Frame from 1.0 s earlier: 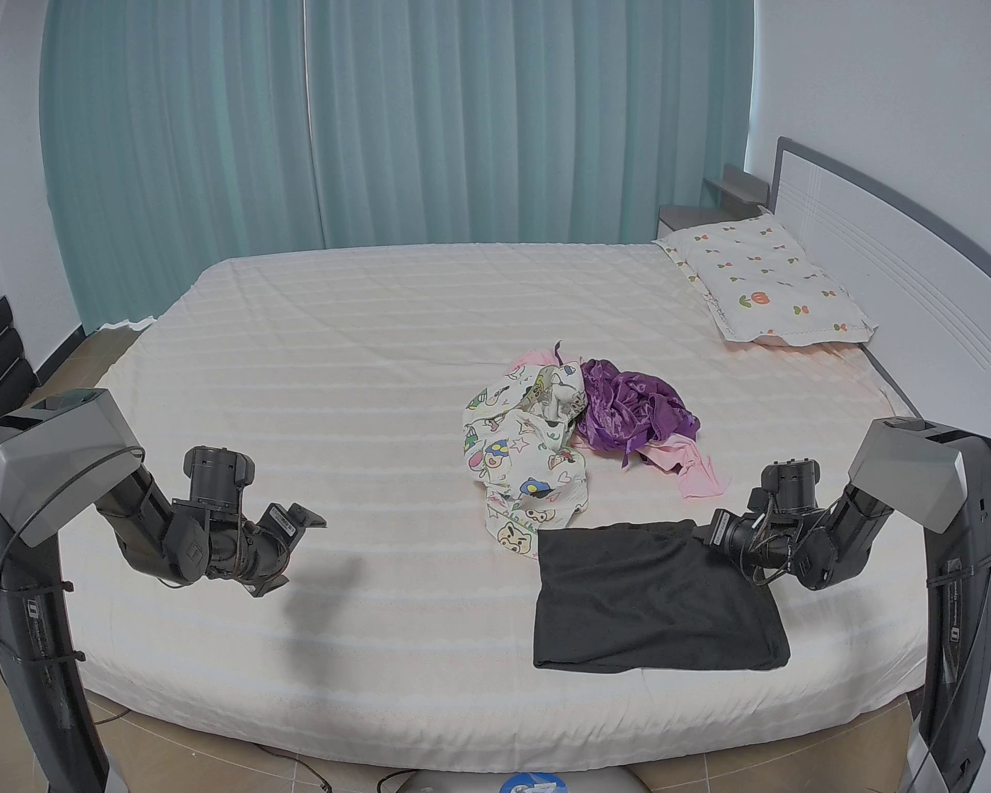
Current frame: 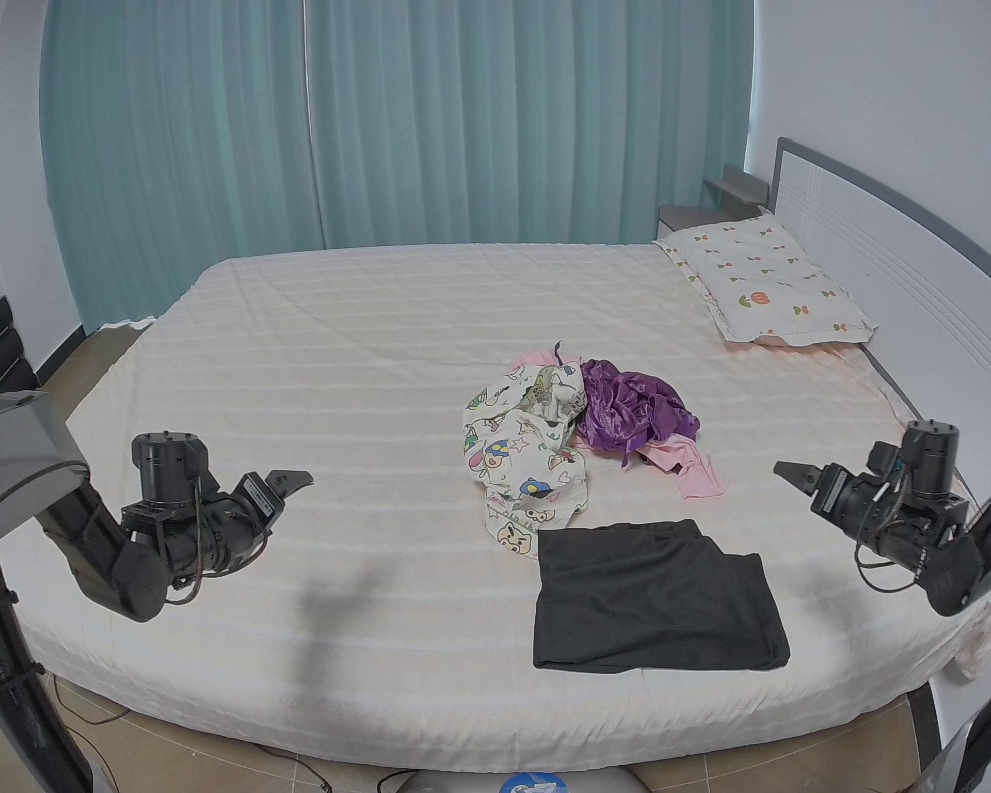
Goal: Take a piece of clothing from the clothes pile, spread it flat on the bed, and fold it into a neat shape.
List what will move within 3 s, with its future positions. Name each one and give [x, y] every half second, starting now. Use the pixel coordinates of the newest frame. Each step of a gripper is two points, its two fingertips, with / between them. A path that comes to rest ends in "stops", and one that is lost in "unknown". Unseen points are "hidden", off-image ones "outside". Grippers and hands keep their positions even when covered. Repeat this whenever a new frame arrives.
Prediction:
robot's left gripper: [263, 520]/[303, 469] [171, 498]/[215, 456] [82, 546]/[123, 540] outside/[24, 608] [46, 655]/[119, 692] [56, 662]/[129, 706] [50, 661]/[124, 704]
robot's right gripper: [792, 458]/[836, 488] [878, 494]/[922, 499] [914, 607]/[960, 582] [956, 654]/outside [924, 679]/[979, 635] [919, 685]/[974, 637] [923, 676]/[979, 635]

